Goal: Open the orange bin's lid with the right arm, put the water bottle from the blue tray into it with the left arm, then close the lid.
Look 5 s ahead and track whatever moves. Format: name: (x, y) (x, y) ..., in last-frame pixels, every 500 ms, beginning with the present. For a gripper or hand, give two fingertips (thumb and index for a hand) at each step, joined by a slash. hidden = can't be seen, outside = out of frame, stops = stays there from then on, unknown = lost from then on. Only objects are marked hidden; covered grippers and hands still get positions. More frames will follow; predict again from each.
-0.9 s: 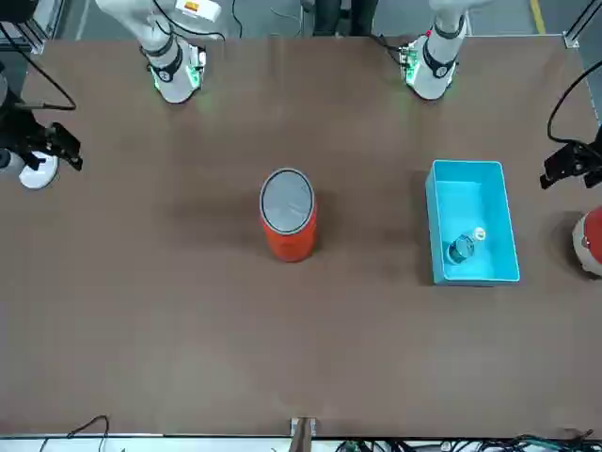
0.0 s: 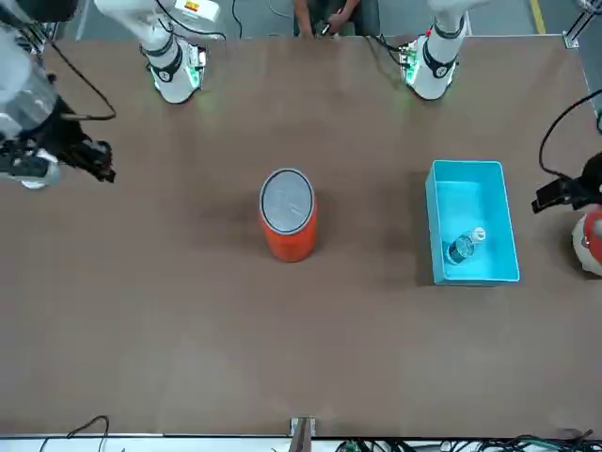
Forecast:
grey round bin lid: (287, 201) (287, 201) (287, 201) (287, 201) (287, 201) (287, 201) (287, 201) (279, 197) stops
clear water bottle: (466, 246) (466, 246) (466, 246) (466, 246) (470, 243) (480, 236) (490, 229) (457, 215) (395, 202) (334, 198) (307, 197)
left gripper: (110, 183)/(115, 176) (185, 180)/(190, 174) (245, 181)/(251, 174) (279, 186)/(287, 178) (298, 189)/(306, 183) (301, 193)/(309, 188) (305, 198)/(312, 192) (288, 198)/(296, 192) (260, 204)/(267, 196) (244, 207)/(250, 199) (242, 207)/(248, 199)
right gripper: (535, 213)/(532, 204) (501, 228)/(499, 218) (477, 237)/(475, 228) (473, 240)/(468, 230) (478, 239)/(473, 230) (490, 232)/(486, 223) (502, 225)/(499, 217) (471, 210)/(466, 201) (409, 193)/(403, 185) (342, 187)/(335, 181) (313, 186)/(305, 180)

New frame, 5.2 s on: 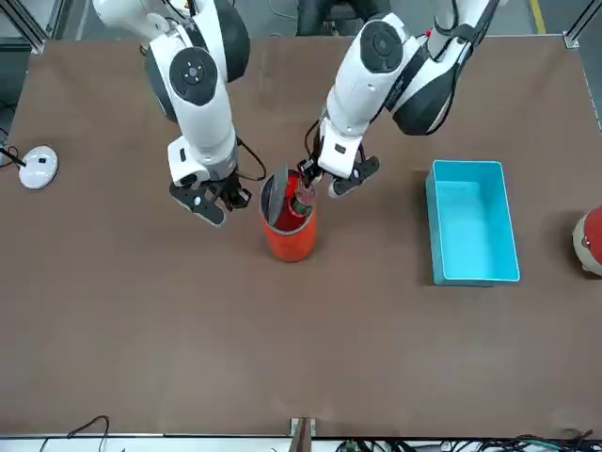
left gripper: (242, 207)/(248, 199) (242, 207)/(248, 199) (250, 203)/(257, 195) (270, 192)/(278, 184) (289, 186)/(298, 179) (299, 198)/(307, 192) (299, 200)/(307, 195) (285, 200)/(292, 193) (270, 199)/(277, 192) (239, 198)/(246, 190) (141, 194)/(149, 186)
right gripper: (309, 186)/(302, 180) (329, 207)/(322, 200) (372, 219)/(366, 212) (449, 217)/(445, 209) (508, 212)/(506, 203) (500, 201)/(498, 192) (504, 201)/(501, 193) (506, 200)/(503, 192) (509, 199)/(506, 191) stops
human hand on the right: outside outside outside outside outside outside outside outside outside (344, 17)/(343, 27) (365, 17)/(369, 28)

